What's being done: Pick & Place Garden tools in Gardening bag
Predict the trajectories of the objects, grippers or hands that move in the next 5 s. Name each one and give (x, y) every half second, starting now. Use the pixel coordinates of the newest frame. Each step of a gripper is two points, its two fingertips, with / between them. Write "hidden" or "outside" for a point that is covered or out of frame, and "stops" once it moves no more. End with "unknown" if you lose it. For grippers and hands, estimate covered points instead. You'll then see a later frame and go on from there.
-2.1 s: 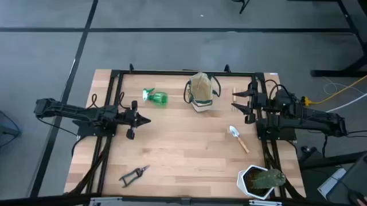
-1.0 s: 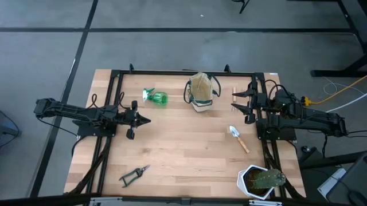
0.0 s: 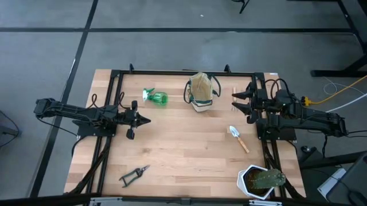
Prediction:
robot's left gripper: (151, 121)/(151, 121) (151, 121)/(151, 121) (151, 121)/(151, 121) (151, 121)/(151, 121) (151, 121)/(151, 121) (151, 117)/(151, 117) (151, 117)/(151, 117) (150, 114)/(151, 116) (144, 107)/(147, 113) (144, 97)/(147, 106) (148, 95)/(149, 103)
robot's right gripper: (232, 103)/(232, 95) (225, 108)/(225, 102) (215, 108)/(216, 102) (211, 109)/(212, 103) (209, 116)/(209, 109) (209, 118)/(209, 110) (209, 116)/(208, 108) (209, 117)/(209, 109) (209, 116)/(209, 108) (208, 111)/(210, 103) (208, 111)/(210, 103)

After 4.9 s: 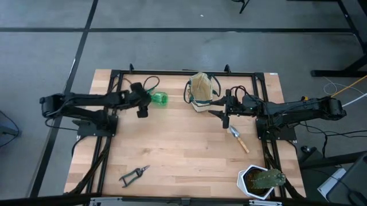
green spray bottle: (156, 97) (156, 97) (158, 97) (161, 96) (171, 93) (175, 100) (171, 112) (166, 125) (163, 131) stops
robot's left gripper: (147, 94)/(149, 103) (152, 94)/(152, 103) (152, 96)/(152, 102) (156, 95)/(157, 100) (169, 92)/(171, 96) (178, 100)/(179, 105) (177, 120)/(175, 127) (174, 129)/(172, 136) (172, 133)/(170, 140) stops
robot's right gripper: (208, 111)/(210, 103) (209, 112)/(210, 104) (209, 112)/(210, 104) (208, 112)/(210, 105) (207, 114)/(209, 106) (206, 112)/(207, 105) (206, 118)/(205, 110) (197, 118)/(196, 110) (185, 127)/(182, 118) (181, 135)/(177, 126) (179, 137)/(177, 132)

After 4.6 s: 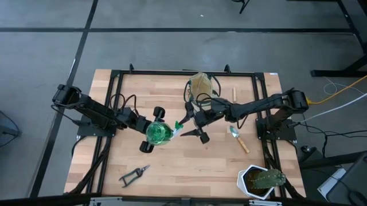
green spray bottle: (162, 133) (163, 133) (163, 132) (165, 129) (169, 127) (179, 125) (181, 112) (186, 91) (201, 76) (202, 74) (201, 79)
robot's left gripper: (173, 132)/(170, 139) (173, 132)/(171, 139) (174, 131)/(171, 139) (176, 125)/(173, 135) (176, 121)/(175, 132) stops
robot's right gripper: (180, 136)/(176, 127) (179, 136)/(177, 132) (179, 135)/(177, 133) (179, 136)/(178, 134) (186, 132)/(185, 130) (196, 129)/(194, 127) (196, 119)/(196, 117) (199, 104)/(199, 101) (214, 91)/(216, 89) (213, 87)/(215, 85) (209, 91)/(211, 90)

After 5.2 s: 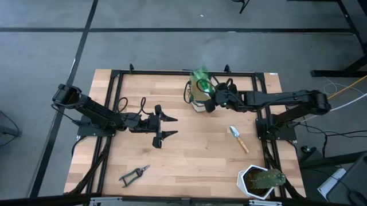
green spray bottle: (201, 81) (200, 85) (200, 88) (200, 90) (201, 92) (201, 94) stops
robot's right gripper: (210, 94)/(212, 93) (209, 97)/(211, 95) (209, 97)/(212, 95) (208, 97)/(213, 95) (208, 101)/(213, 98) (207, 104)/(211, 101) (208, 107)/(210, 103) (212, 121)/(213, 116) (215, 126)/(216, 121) stops

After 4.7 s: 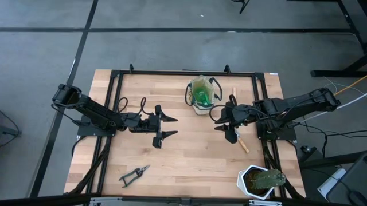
robot's right gripper: (215, 129)/(216, 124) (225, 128)/(226, 123) (230, 126)/(232, 122) (230, 118)/(234, 115) (231, 108)/(235, 106) (231, 113)/(235, 111) (228, 119)/(233, 118) (227, 117)/(235, 115) (229, 108)/(237, 107) stops

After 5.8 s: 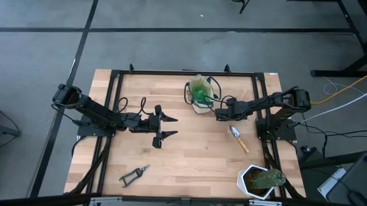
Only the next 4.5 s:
green spray bottle: (200, 95) (200, 97) (200, 100) (200, 103) stops
canvas gardening bag: (201, 94) (201, 96) (200, 99) (200, 102) stops
small wooden-handled rake: hidden hidden (233, 111) hidden (218, 129) stops
robot's right gripper: (232, 112)/(235, 112) (231, 115)/(233, 115) (223, 123)/(226, 122) (210, 134)/(212, 133) (205, 144)/(207, 143) (200, 152)/(200, 149) (200, 155)/(200, 149) (205, 155)/(204, 148) (215, 150)/(214, 143) (220, 138)/(219, 131)

